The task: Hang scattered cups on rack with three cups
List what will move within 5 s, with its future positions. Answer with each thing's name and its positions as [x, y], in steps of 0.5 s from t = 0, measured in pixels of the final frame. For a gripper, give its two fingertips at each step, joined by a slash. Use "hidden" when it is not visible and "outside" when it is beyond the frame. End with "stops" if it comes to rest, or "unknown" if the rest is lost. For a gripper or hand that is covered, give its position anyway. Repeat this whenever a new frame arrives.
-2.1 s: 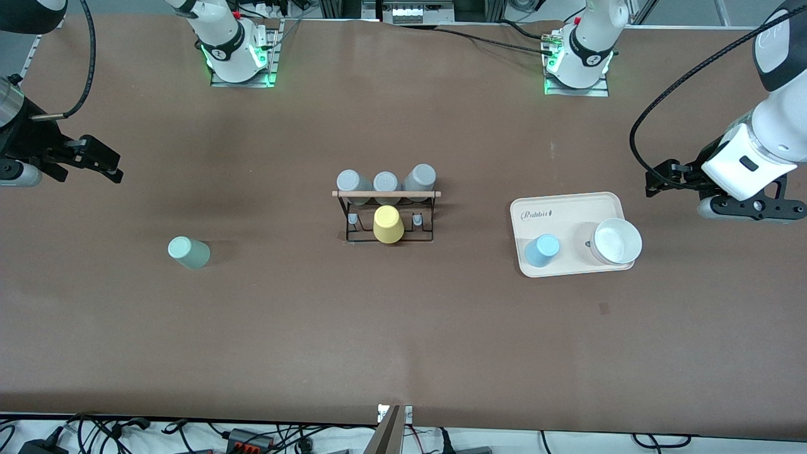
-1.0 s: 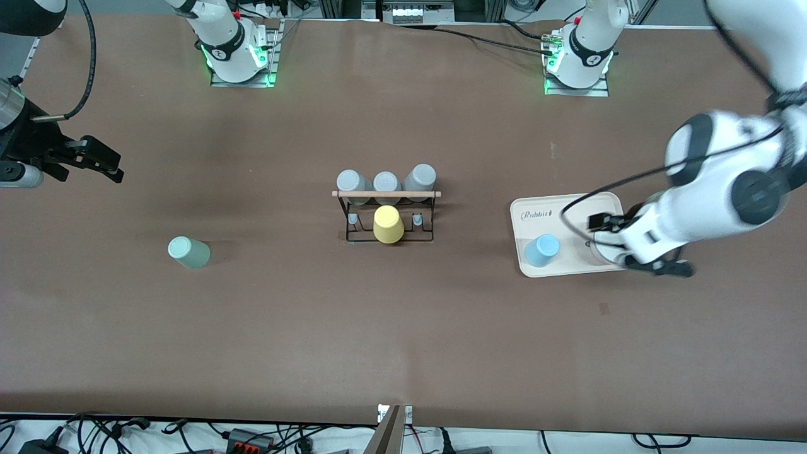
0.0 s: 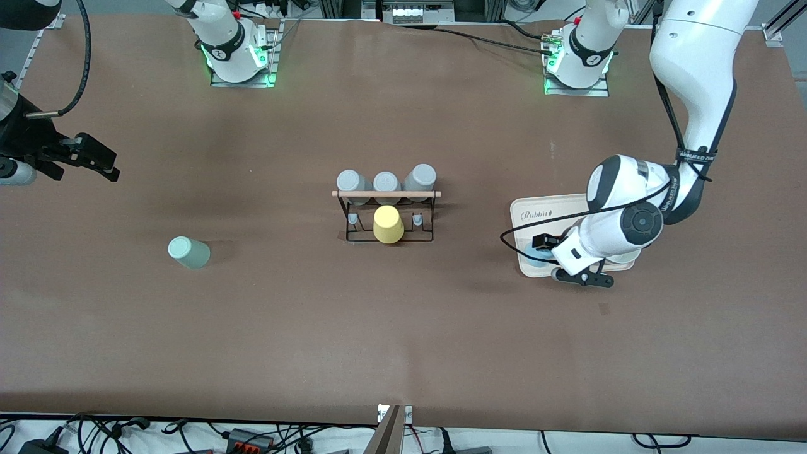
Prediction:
light blue cup: [542, 250] [542, 250] [542, 251] [496, 240] [437, 227] hidden hidden hidden hidden [417, 228] [417, 228]
pale green cup: [189, 252] [189, 252] [189, 252] [189, 252] [189, 252] [189, 252] [189, 252] [191, 254] [195, 257] [200, 259] [252, 246]
robot's left gripper: [537, 247]/[571, 251] [525, 245]/[558, 249] [531, 246]/[554, 250] [499, 233]/[525, 241] [413, 204]/[440, 209] [413, 217]/[439, 222] [410, 218]/[436, 222] [408, 217]/[433, 220] [420, 230]/[459, 232] [547, 257]/[591, 250] [603, 202]/[651, 197]
robot's right gripper: [63, 176]/[114, 177] [63, 176]/[114, 177] [63, 176]/[114, 177] [62, 176]/[113, 177] [75, 190]/[122, 194] [117, 231]/[157, 232] [152, 248]/[188, 246] [163, 249]/[195, 247] [169, 253]/[192, 250] [179, 255]/[205, 252] [242, 240]/[269, 240]

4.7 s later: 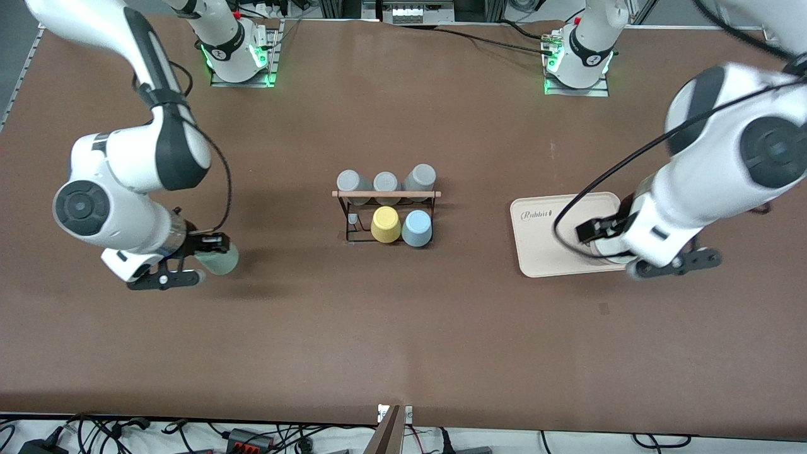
pale green cup: [216, 256] [276, 240] [332, 224] [350, 223] [356, 227] stops
robot's left gripper: [584, 236]/[630, 228] [594, 198]/[640, 193] [602, 192]/[648, 186] [626, 193]/[671, 187] [618, 187]/[665, 182] stops
robot's right gripper: [197, 250]/[224, 248] [261, 235]/[288, 236] [314, 211]/[341, 215] [332, 209]/[358, 213] [338, 218]/[363, 223] [341, 220]/[365, 225] [326, 225]/[363, 232] [262, 244]/[305, 248] [166, 244]/[213, 249] [86, 210]/[138, 214] [90, 175]/[138, 179]

